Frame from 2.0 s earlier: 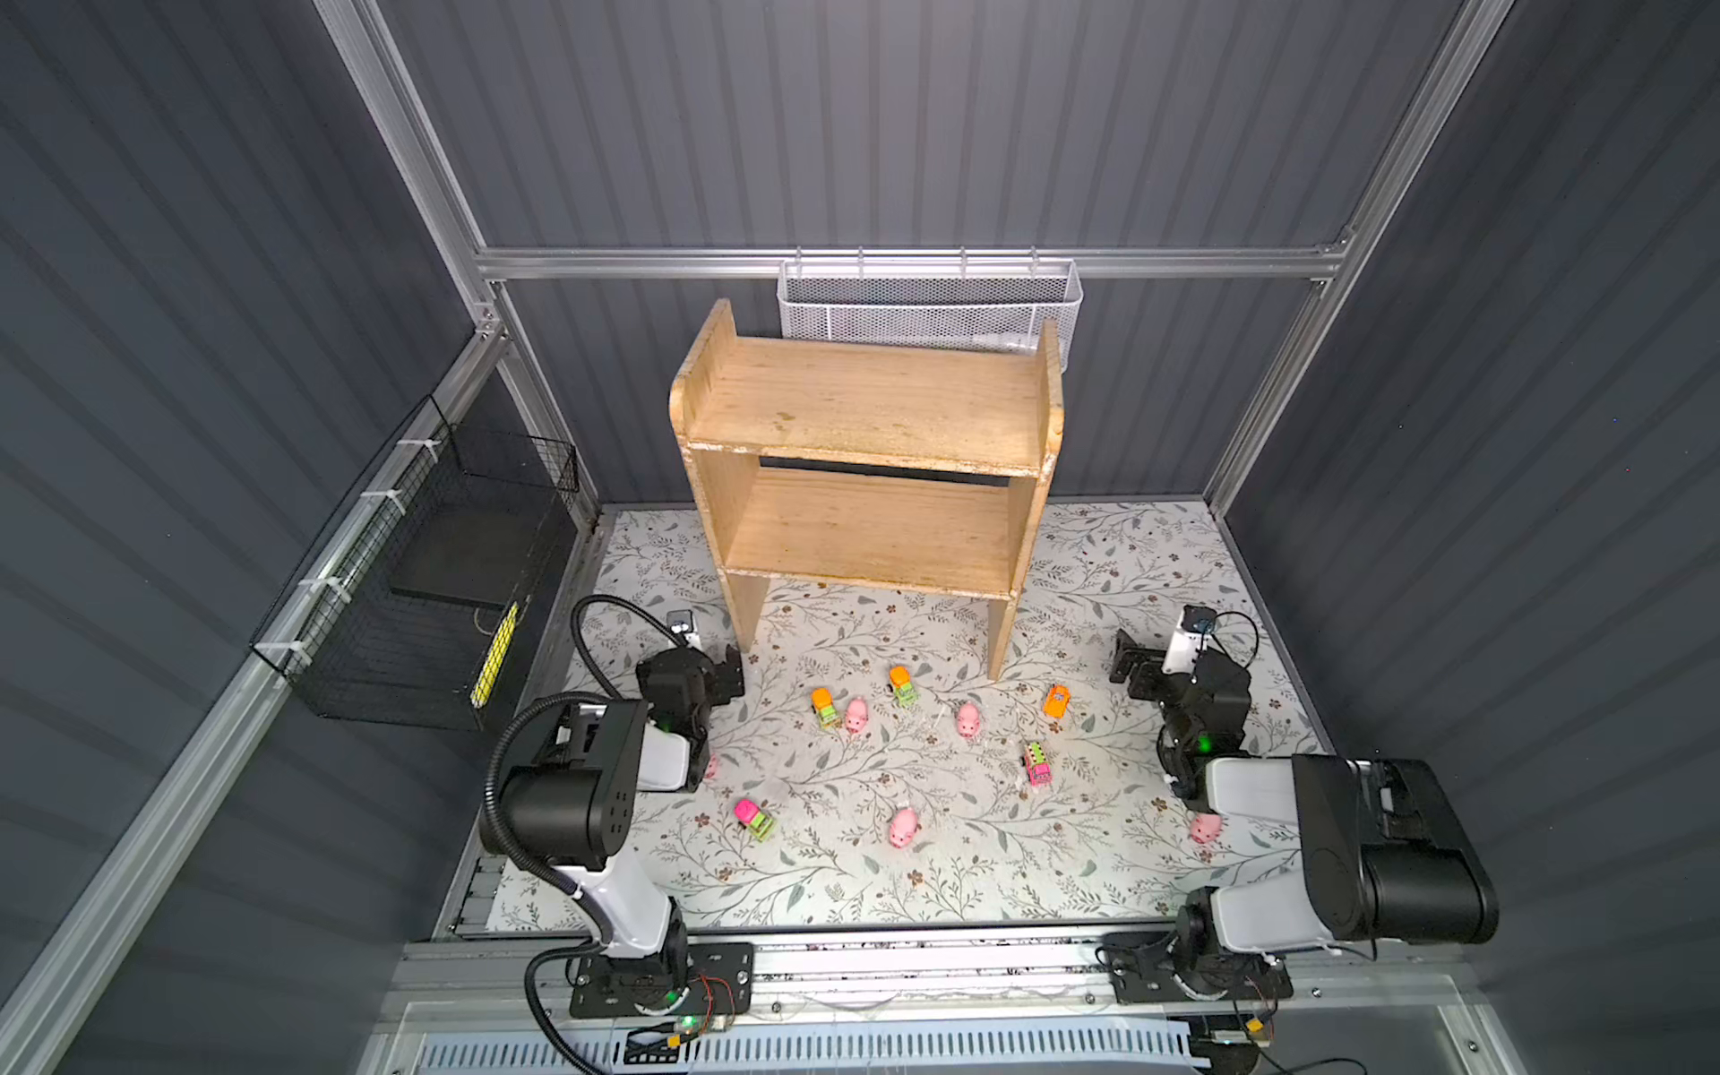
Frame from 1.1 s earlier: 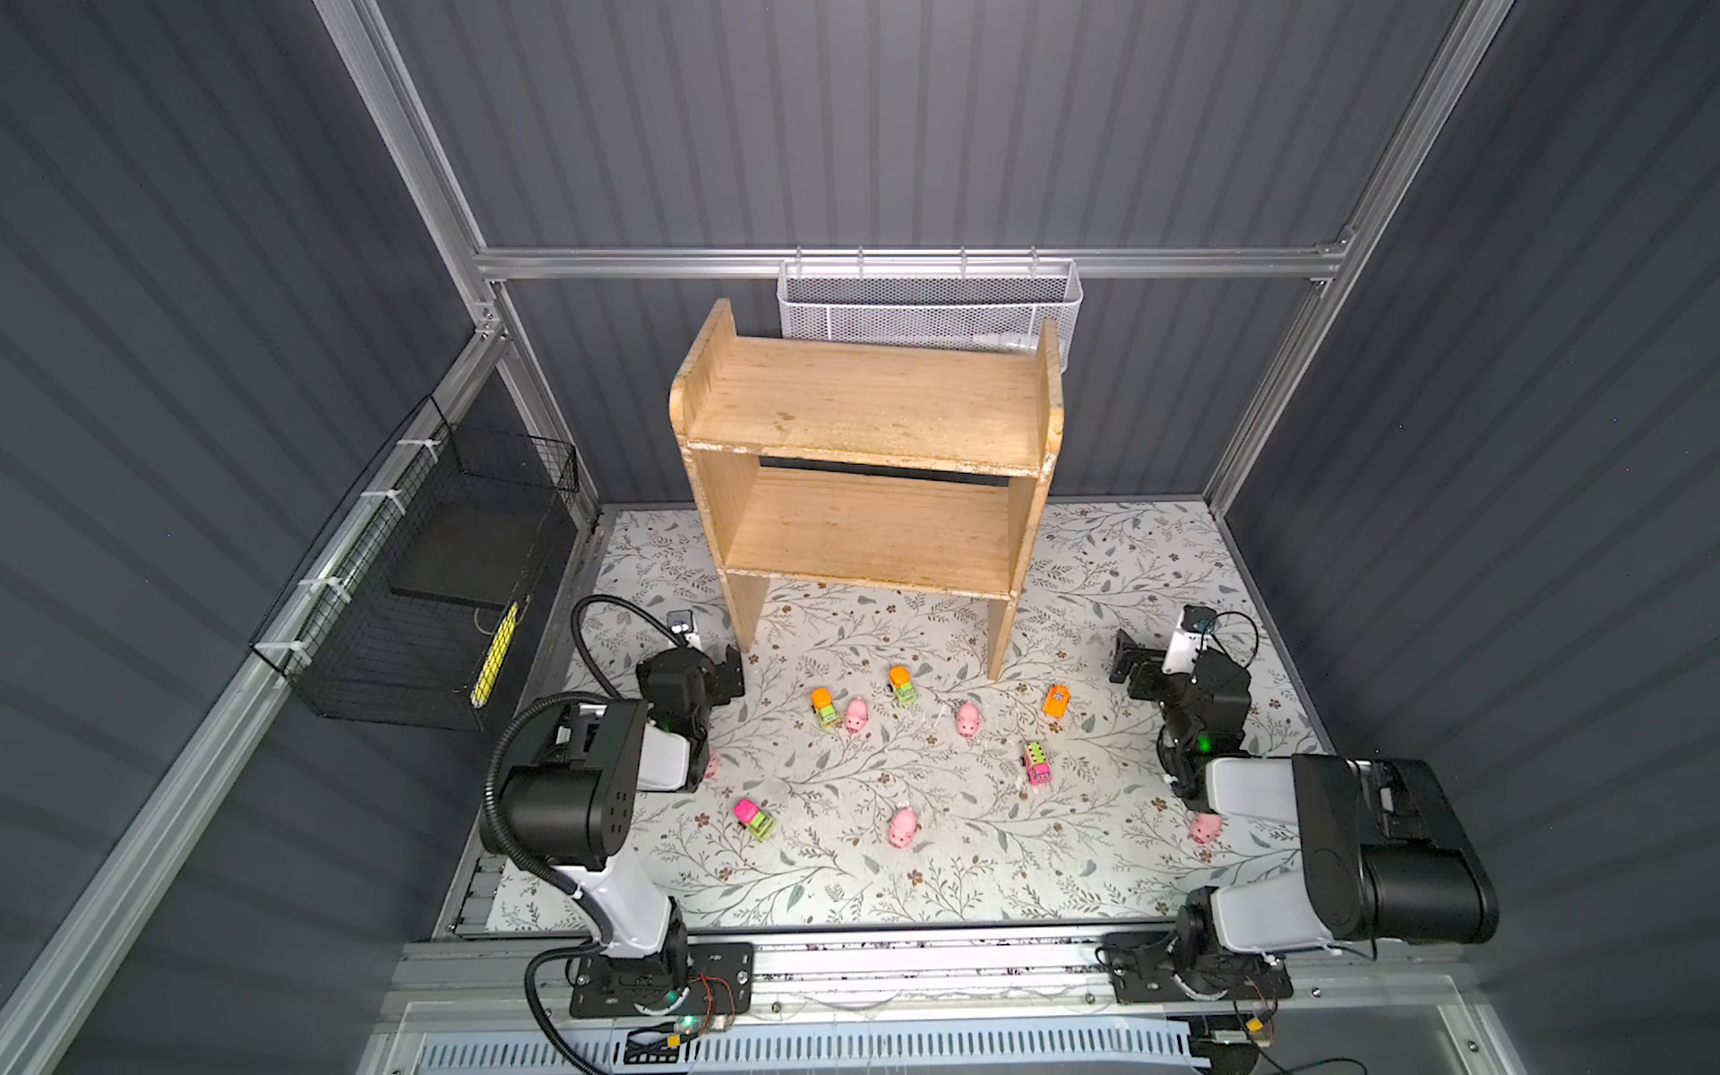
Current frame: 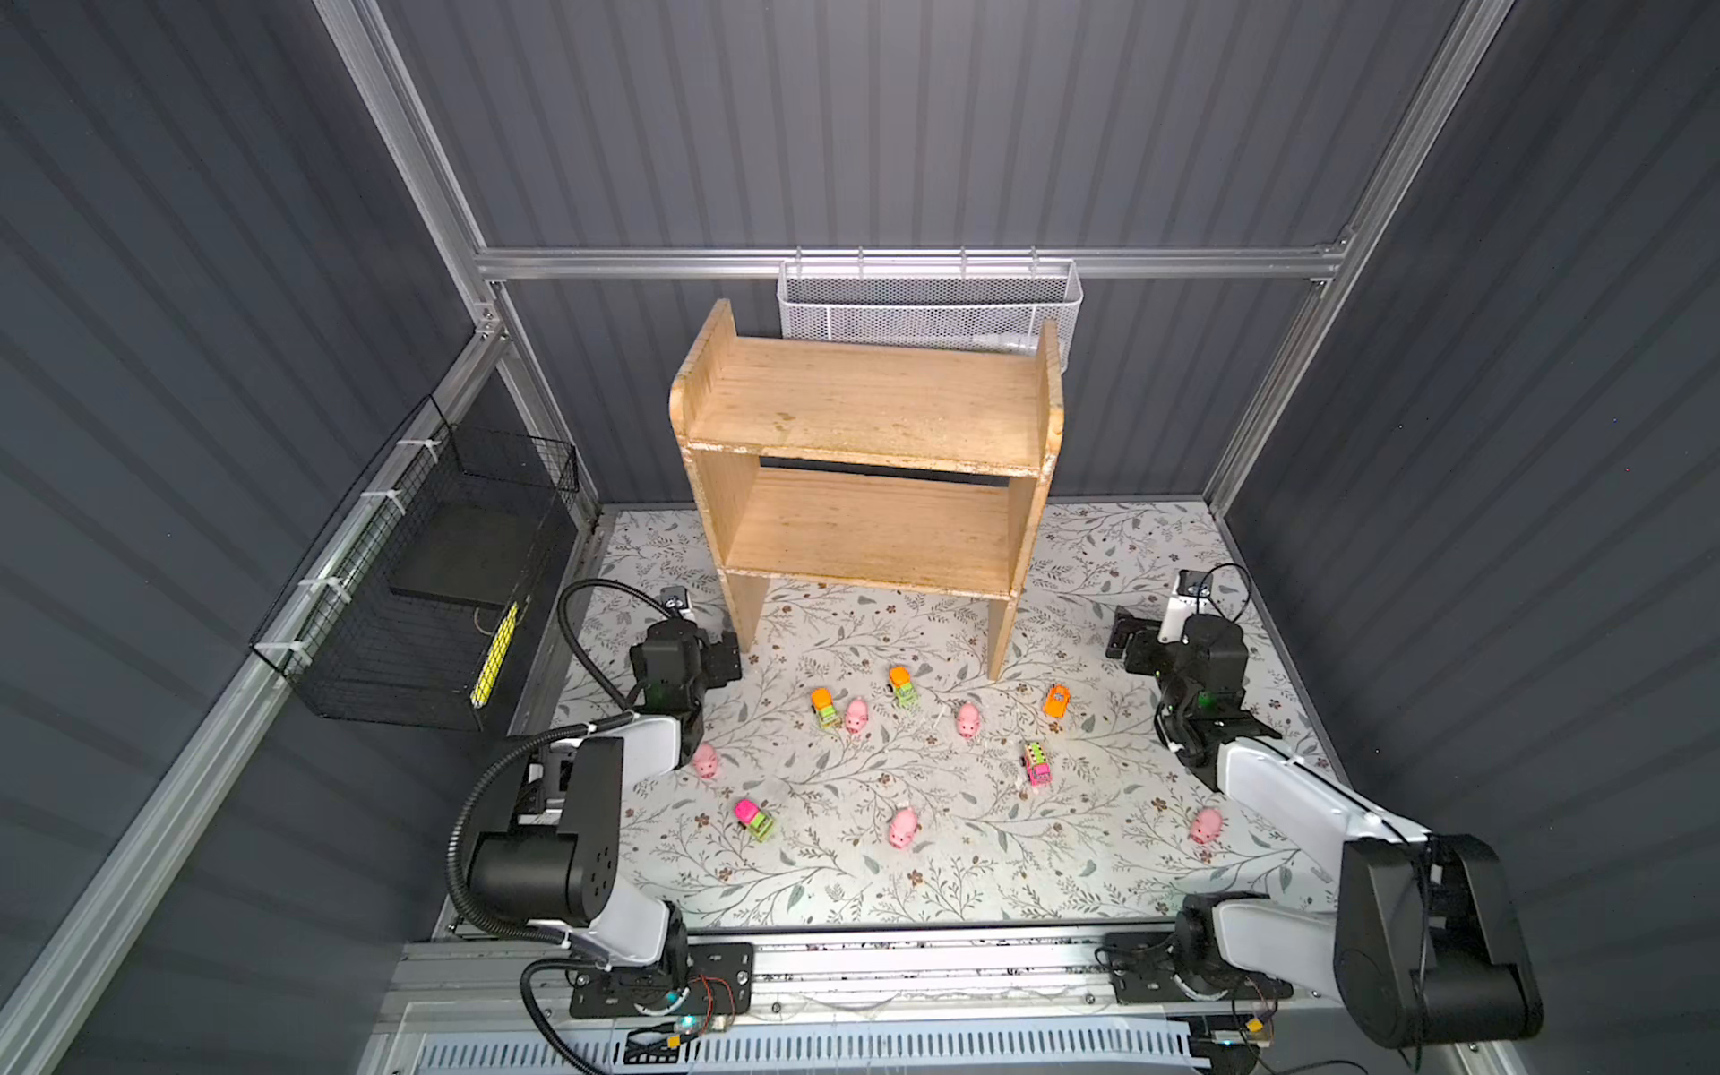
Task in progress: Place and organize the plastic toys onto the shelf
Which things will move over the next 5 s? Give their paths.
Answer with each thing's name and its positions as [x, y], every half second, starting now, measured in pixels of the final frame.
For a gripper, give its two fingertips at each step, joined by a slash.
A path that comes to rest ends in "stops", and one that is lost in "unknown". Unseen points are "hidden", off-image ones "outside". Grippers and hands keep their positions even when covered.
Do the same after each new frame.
robot's left gripper: [663, 642]/[726, 635] [686, 648]/[752, 639] [689, 710]/[753, 691] [686, 777]/[747, 754] [683, 794]/[737, 765] [689, 788]/[736, 763] [691, 778]/[734, 752] [702, 771]/[743, 748] [712, 757]/[751, 738] [741, 752]/[780, 739] [729, 747]/[769, 731]
robot's right gripper: [1117, 610]/[1188, 618] [1115, 618]/[1188, 633] [1083, 664]/[1152, 676] [1029, 730]/[1094, 729] stops

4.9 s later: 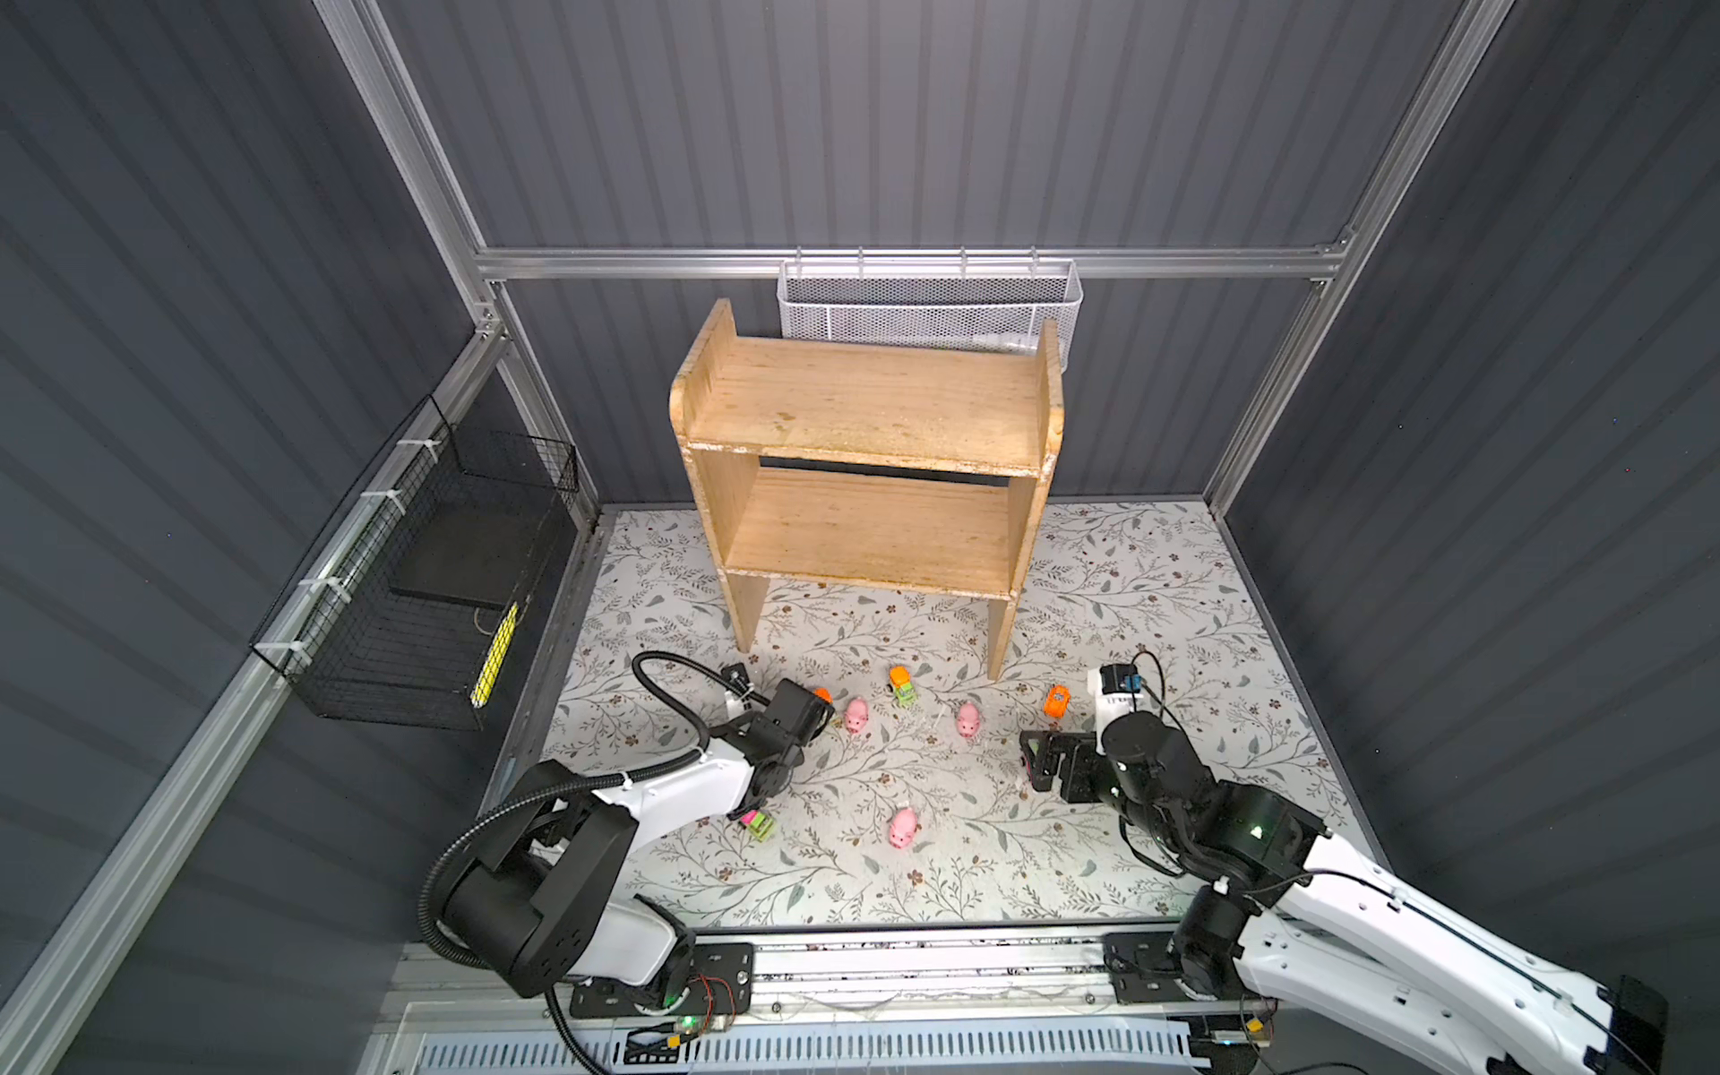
robot's left gripper: [735, 748]/[775, 734] [727, 741]/[765, 724] [727, 741]/[757, 726] [716, 748]/[745, 732] [721, 742]/[739, 731] [725, 739]/[740, 732] [735, 720]/[749, 716] [754, 659]/[771, 657] [761, 588]/[781, 587] [769, 513]/[791, 514] [778, 461]/[803, 464]
robot's right gripper: [1022, 736]/[1089, 737] [1021, 738]/[1087, 737] [1017, 741]/[1083, 738] [1013, 742]/[1079, 738] [1012, 744]/[1077, 739] [1007, 747]/[1071, 741] [1003, 742]/[1068, 735] [1008, 738]/[1072, 728] [1012, 731]/[1077, 719] [1010, 721]/[1074, 704] [1004, 714]/[1068, 693]

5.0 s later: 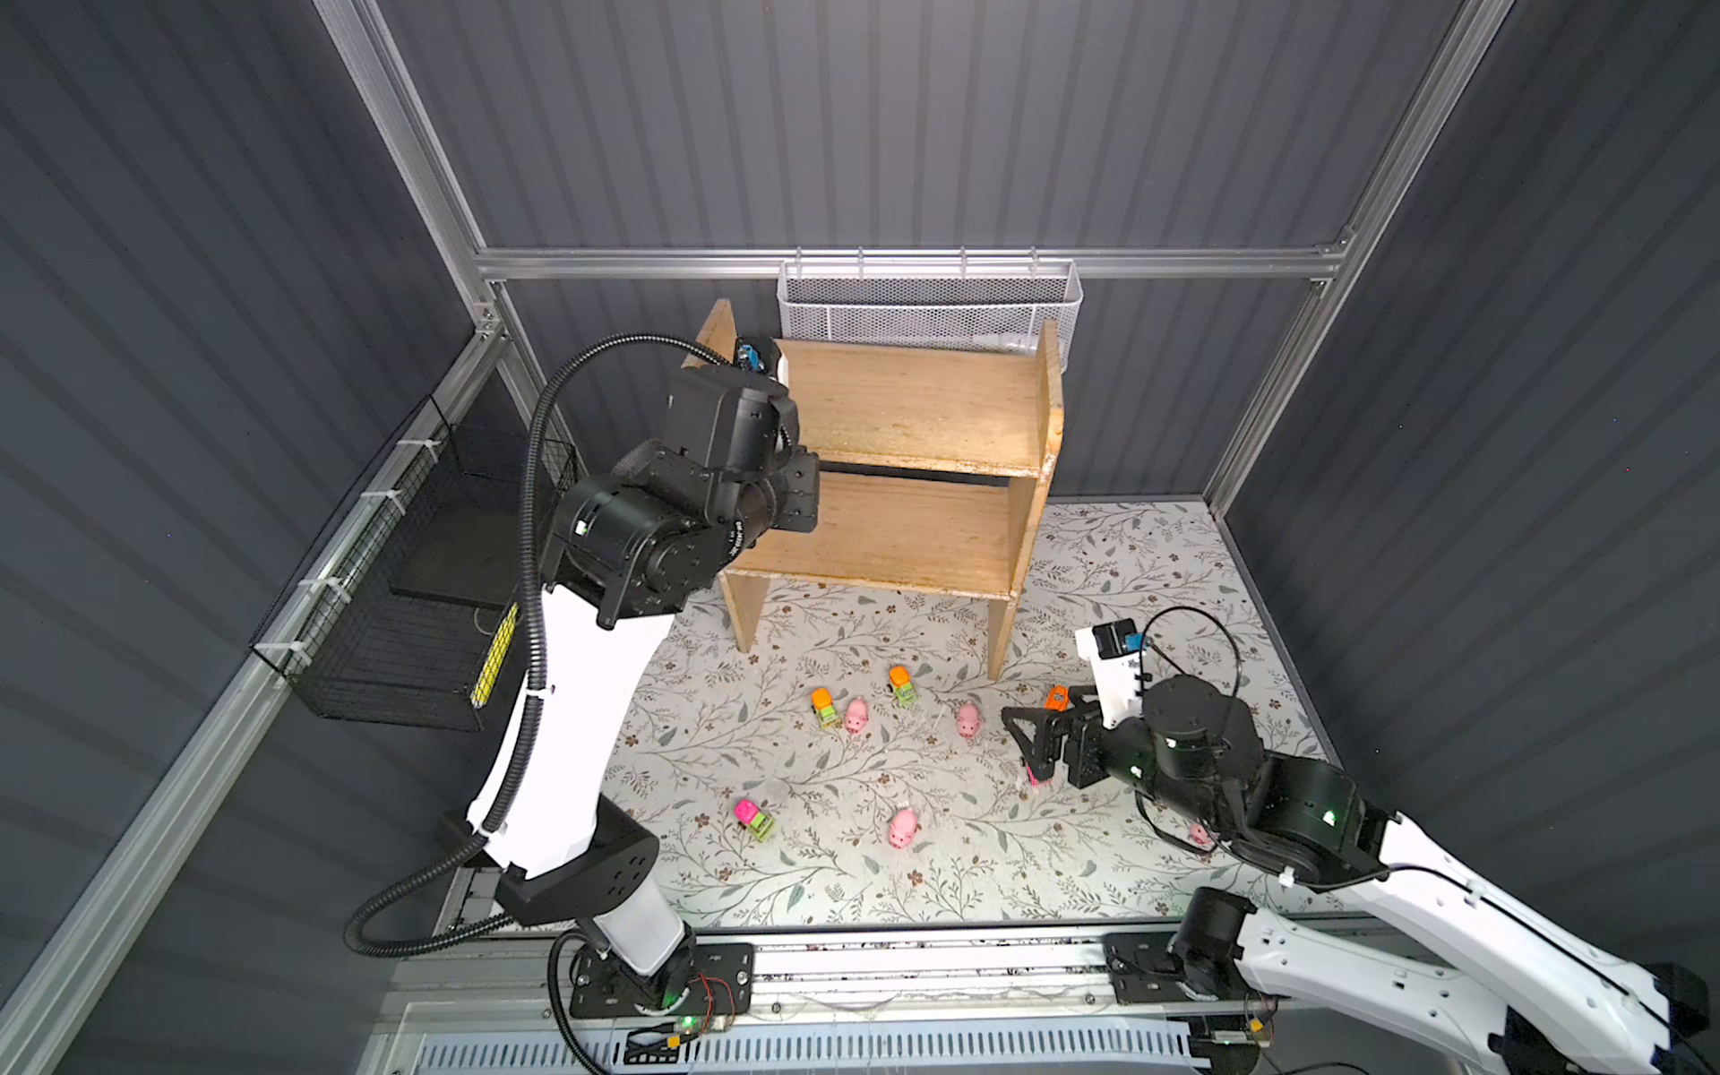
robot's left gripper: [778, 461]/[803, 464] [742, 430]/[772, 434] [725, 414]/[753, 418] [720, 417]/[748, 421] [720, 421]/[751, 425] [709, 417]/[752, 424] [704, 415]/[749, 422] [695, 417]/[746, 424] [683, 405]/[743, 414] [683, 446]/[742, 450] [674, 628]/[730, 621]
robot's right gripper: [1004, 714]/[1068, 693] [1001, 705]/[1066, 682] [979, 701]/[1045, 678] [976, 692]/[1042, 666] [949, 588]/[1017, 547] [936, 593]/[1004, 550] [936, 593]/[1004, 550] [935, 594]/[1003, 551] [934, 597]/[1001, 553] [979, 602]/[1045, 560] [956, 694]/[1020, 646]

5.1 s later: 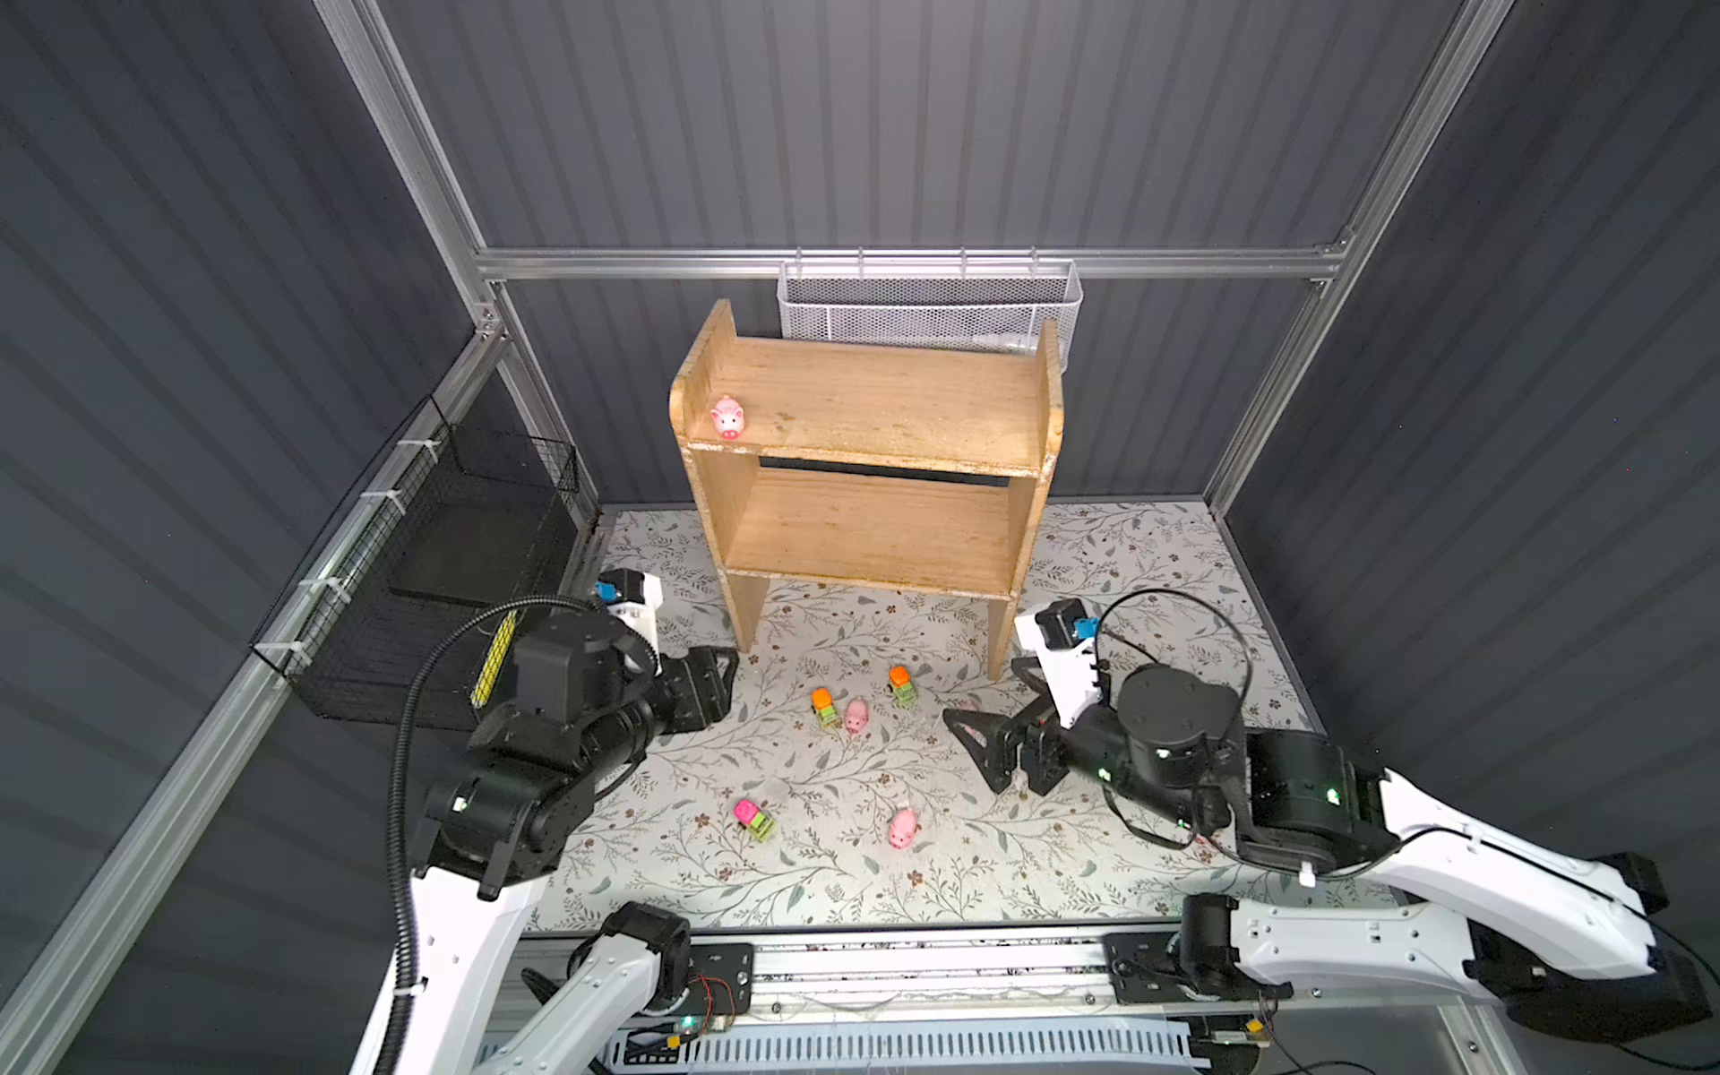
robot's left gripper: [684, 663]/[738, 655] [725, 746]/[768, 734] [802, 765]/[846, 766] [826, 764]/[871, 766] [835, 753]/[878, 756] [833, 727]/[874, 729] [834, 719]/[875, 721] [842, 718]/[878, 721] stops
robot's right gripper: [948, 714]/[1013, 665] [954, 770]/[1019, 728] [971, 774]/[1037, 738] [993, 771]/[1059, 740] [1004, 769]/[1070, 741] stops

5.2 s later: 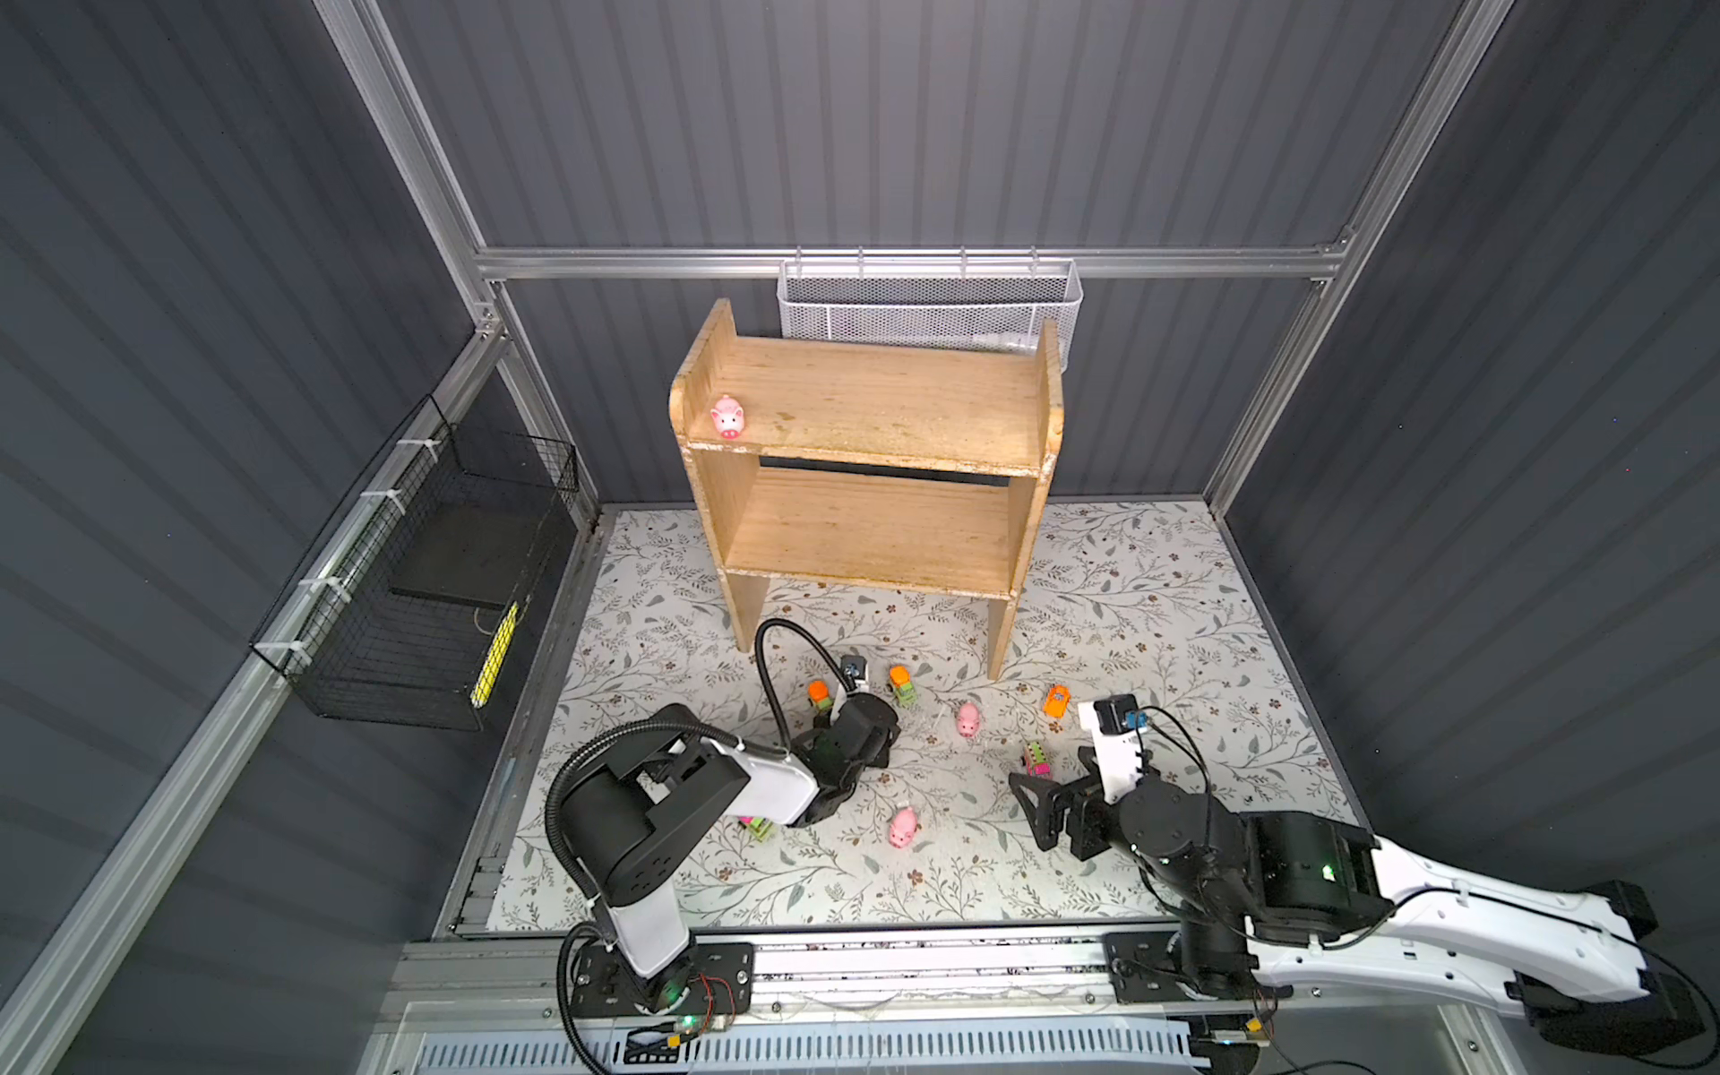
robot's left gripper: [858, 716]/[876, 717] [854, 728]/[870, 730] [853, 724]/[870, 727] [836, 662]/[857, 664] [816, 576]/[840, 578] [841, 482]/[868, 484] [793, 419]/[819, 420] [774, 410]/[800, 411] [770, 415]/[795, 415] [769, 413]/[801, 413] [766, 413]/[812, 415]
robot's right gripper: [1011, 778]/[1077, 752] [1011, 781]/[1077, 754] [1009, 781]/[1074, 754] [990, 755]/[1057, 722] [990, 716]/[1060, 681] [988, 710]/[1056, 670] [1013, 700]/[1077, 659] [989, 614]/[1068, 567] [959, 588]/[1042, 542] stops

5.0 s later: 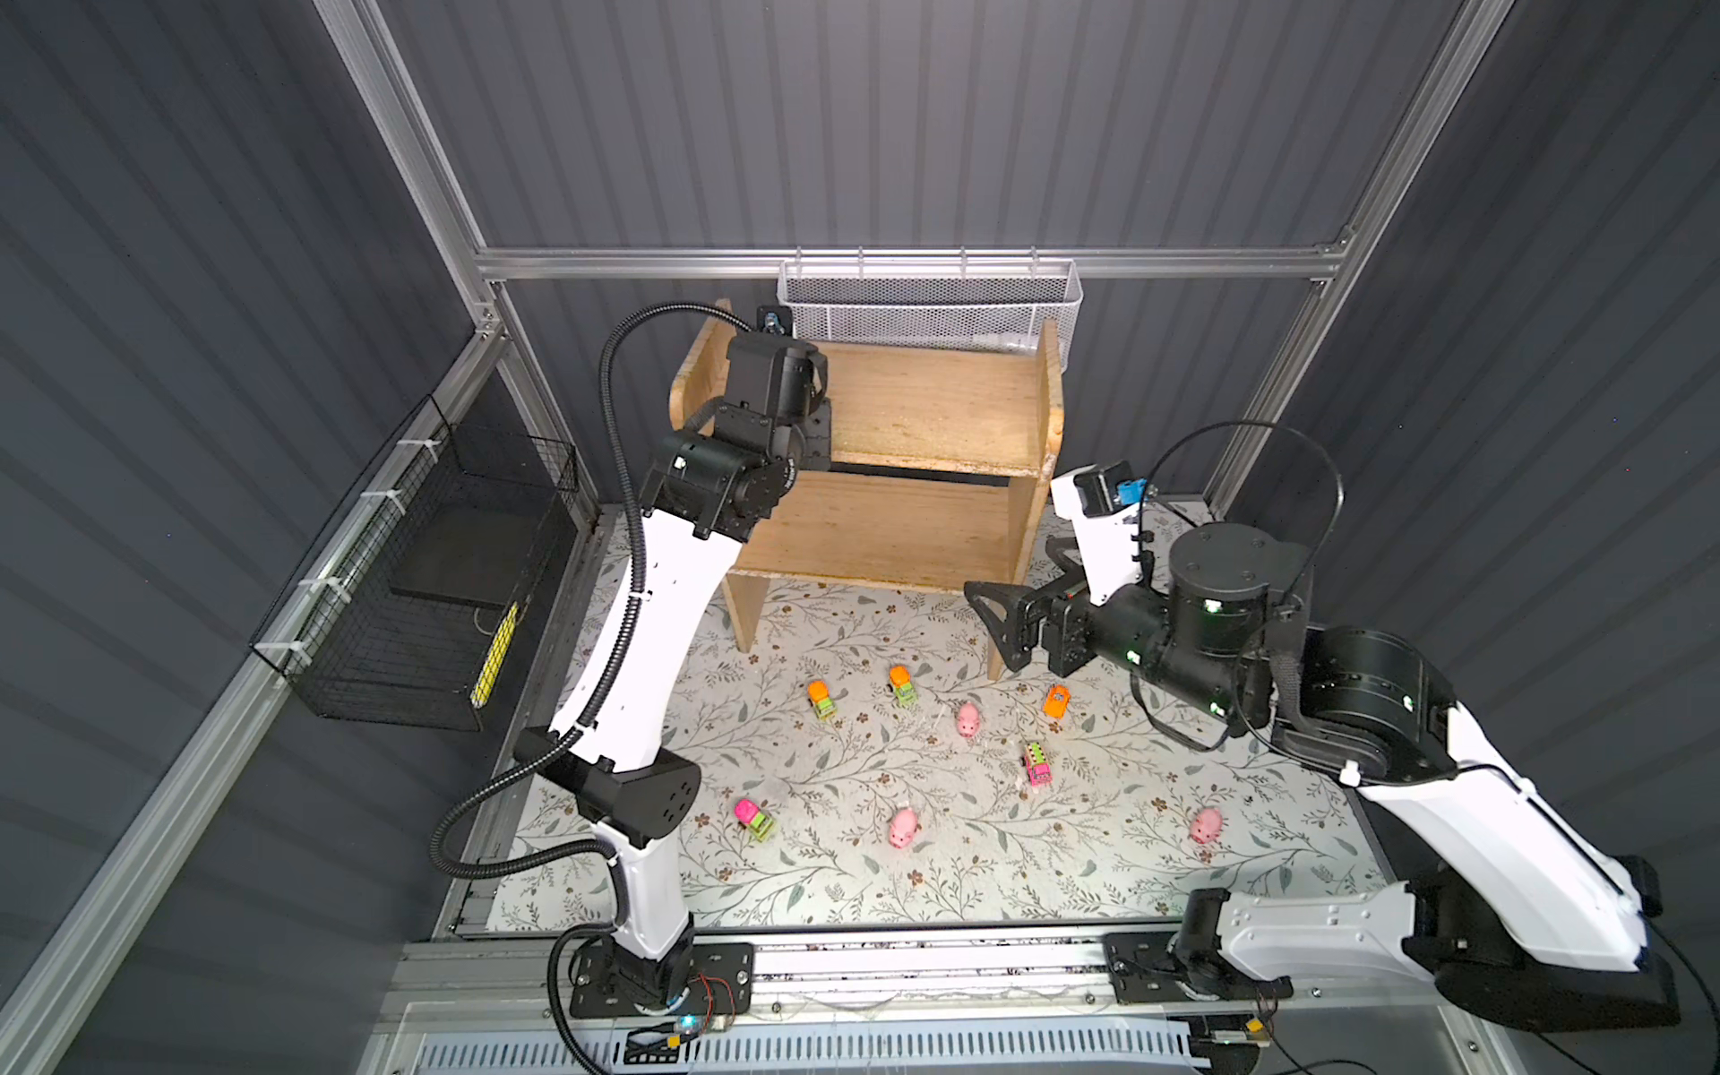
robot's left gripper: [766, 413]/[812, 415] [764, 406]/[817, 408] [752, 393]/[809, 396] [716, 488]/[773, 485] [730, 686]/[776, 680] [824, 789]/[876, 800] [851, 825]/[913, 853] [866, 821]/[919, 843] [870, 818]/[917, 837] [884, 818]/[908, 827] [876, 814]/[894, 822]
robot's right gripper: [969, 590]/[1047, 548] [967, 590]/[1044, 549] [963, 597]/[1040, 557] [957, 653]/[1033, 614] [965, 725]/[1039, 693] [996, 763]/[1067, 742] [1032, 771]/[1101, 754] [1050, 778]/[1117, 762] stops

